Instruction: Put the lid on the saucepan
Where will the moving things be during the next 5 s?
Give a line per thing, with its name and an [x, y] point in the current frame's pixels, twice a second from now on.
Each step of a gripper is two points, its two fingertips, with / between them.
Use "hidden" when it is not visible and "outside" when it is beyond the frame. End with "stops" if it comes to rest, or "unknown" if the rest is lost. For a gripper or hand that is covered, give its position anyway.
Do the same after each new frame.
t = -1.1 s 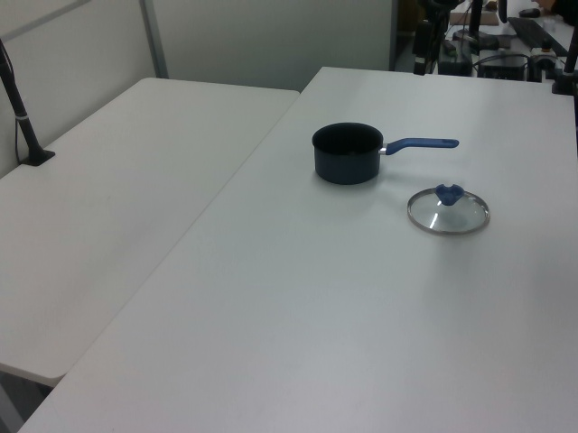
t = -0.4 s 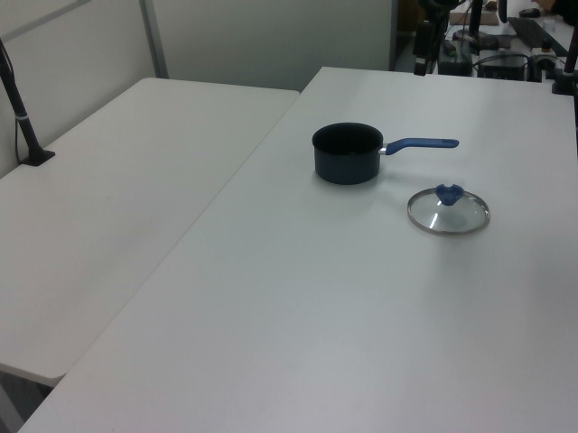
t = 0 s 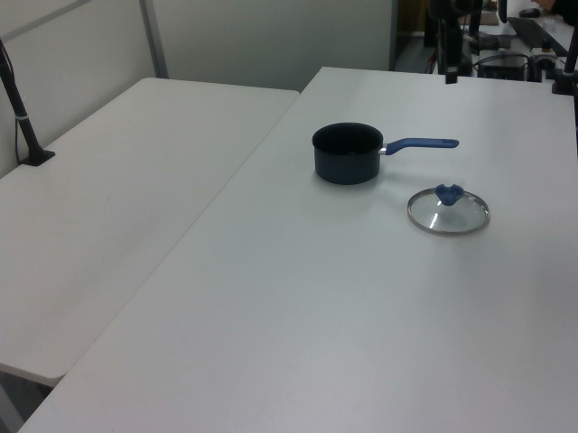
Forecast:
glass lid with blue knob: [448, 209] [448, 209] [448, 209] [447, 208] [442, 200] [430, 175] [396, 106] [365, 106] [350, 125] [346, 136] [348, 138]
gripper: [445, 66]/[448, 83] [453, 117]/[451, 138] [458, 186]/[445, 209] [456, 182]/[445, 207] [454, 190]/[445, 210] [437, 159]/[429, 175] [408, 91]/[398, 104] [377, 92]/[365, 104] [359, 117]/[345, 128] [358, 124]/[344, 136] [364, 126]/[346, 145]

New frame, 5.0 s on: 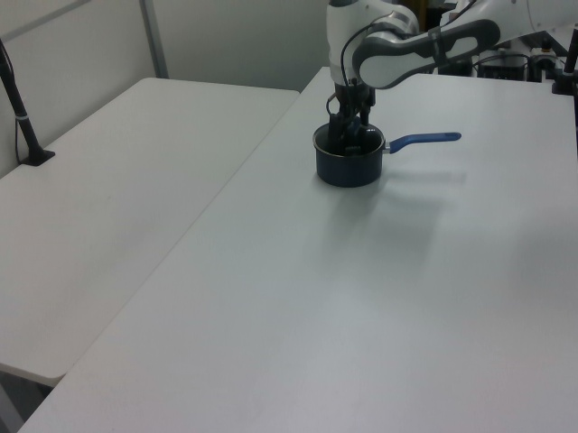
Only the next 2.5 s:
gripper: [363, 126]/[346, 143] [373, 119]/[351, 141] [404, 65]/[376, 82] [447, 49]/[424, 69] [441, 48]/[428, 69] [441, 48]/[428, 68]

